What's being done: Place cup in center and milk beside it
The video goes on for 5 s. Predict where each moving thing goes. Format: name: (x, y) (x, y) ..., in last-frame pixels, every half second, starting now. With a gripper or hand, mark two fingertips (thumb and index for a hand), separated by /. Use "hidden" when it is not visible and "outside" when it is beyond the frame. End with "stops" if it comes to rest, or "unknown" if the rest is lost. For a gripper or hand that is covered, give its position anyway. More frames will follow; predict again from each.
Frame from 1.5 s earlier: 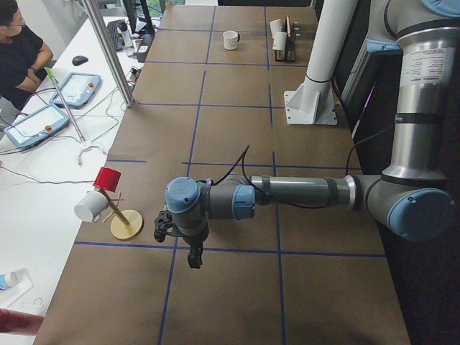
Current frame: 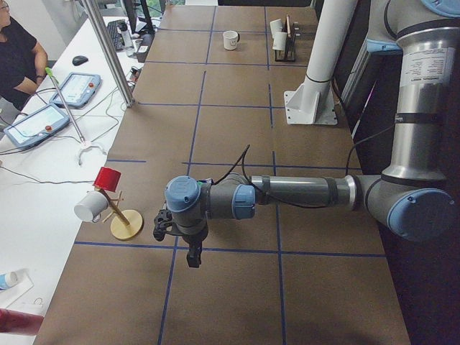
white mug with dark handle: (231, 40) (231, 40) (231, 40) (231, 40) (231, 40) (231, 40) (230, 40) (229, 40) (224, 35) (218, 37) (217, 59)
human hand on the left: (33, 81)/(38, 86) (30, 79)/(36, 82) (26, 76)/(35, 79) (26, 77)/(34, 80) (29, 82)/(35, 84) (32, 87)/(37, 89) (32, 87)/(37, 89) (32, 87)/(37, 90) (31, 87)/(36, 89) (27, 89)/(32, 91) (18, 97)/(23, 100)
robot's right gripper: (230, 4)/outside (226, 2)/outside (223, 5)/(224, 1) (223, 16)/(225, 12) (225, 29)/(227, 24) (228, 37)/(229, 31) (229, 40)/(230, 35) (229, 38)/(229, 38) (225, 30)/(225, 30) (219, 34)/(219, 33) (218, 59)/(218, 59)

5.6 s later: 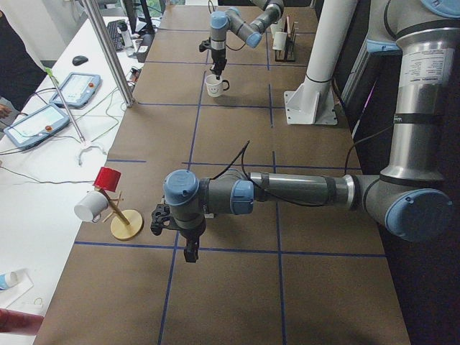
blue and white milk carton: (205, 199) (205, 199) (205, 199) (205, 199) (205, 199) (205, 199) (205, 199) (205, 199) (205, 199) (205, 199) (205, 177)
human hand on the left: (7, 106)/(12, 111) (11, 104)/(16, 109) (14, 101)/(19, 107) (16, 96)/(21, 106) (28, 83)/(33, 91) (42, 73)/(47, 74) (41, 79)/(45, 76) stops
human hand on the right: outside outside outside (50, 59)/(55, 62) (46, 64)/(51, 67) (43, 72)/(47, 75) stops
robot's left gripper: (195, 258)/(200, 232) (195, 258)/(200, 232) (195, 258)/(200, 232) (195, 258)/(200, 232) (189, 244)/(196, 219) (187, 204)/(193, 180) (198, 187)/(201, 166) (199, 192)/(202, 172) (198, 196)/(201, 176) (199, 198)/(203, 179) (202, 190)/(203, 181)
robot's right gripper: (218, 81)/(219, 80) (219, 88)/(219, 87) (220, 89)/(221, 88) (218, 89)/(223, 84) (213, 77)/(220, 70) (209, 53)/(214, 46) (207, 33)/(210, 27) (207, 25)/(209, 19) (207, 19)/(209, 14) stops

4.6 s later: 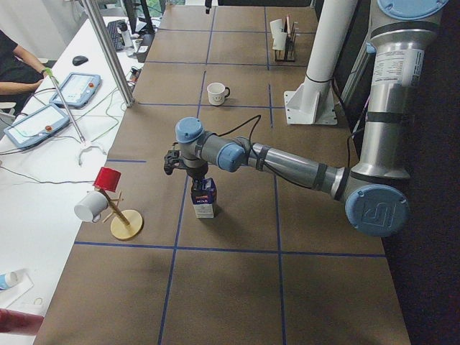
blue and white milk carton: (205, 199) (205, 170) (205, 141) (206, 115) (207, 100) (209, 94) (214, 96) stops
human hand on the right: (43, 73)/(47, 76) (43, 73)/(47, 76) (43, 73)/(47, 76) (43, 73)/(47, 76) (43, 73)/(47, 76) (50, 66)/(54, 67) (64, 51)/(68, 49) (65, 49)/(70, 46) (64, 50)/(69, 47) (62, 53)/(67, 49) (61, 54)/(66, 50)
robot's left gripper: (200, 197)/(203, 180) (202, 185)/(204, 177) (196, 145)/(198, 137) (205, 104)/(205, 98) (205, 88)/(205, 83) (209, 89)/(208, 83) (213, 90)/(213, 85) (215, 91)/(214, 82) (217, 88)/(215, 75) (217, 88)/(217, 75) (202, 124)/(207, 108)
robot's right gripper: (208, 16)/(210, 11) (207, 16)/(209, 11) (210, 15)/(211, 10) (214, 10)/(215, 5) (222, 5)/(221, 1) (223, 4)/outside (222, 3)/outside (222, 3)/outside (222, 3)/outside (223, 3)/outside (230, 3)/outside

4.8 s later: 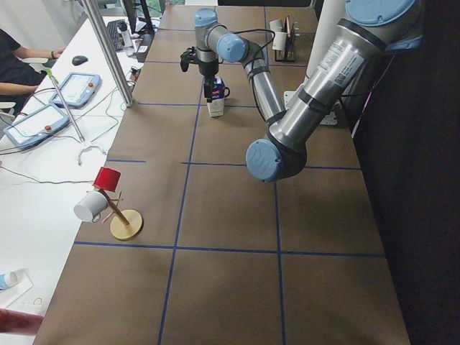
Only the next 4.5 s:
robot's left gripper: (210, 103)/(212, 89) (197, 151)/(203, 133) (190, 196)/(198, 175) (189, 238)/(197, 214) (196, 260)/(202, 233) (193, 261)/(199, 234) stops

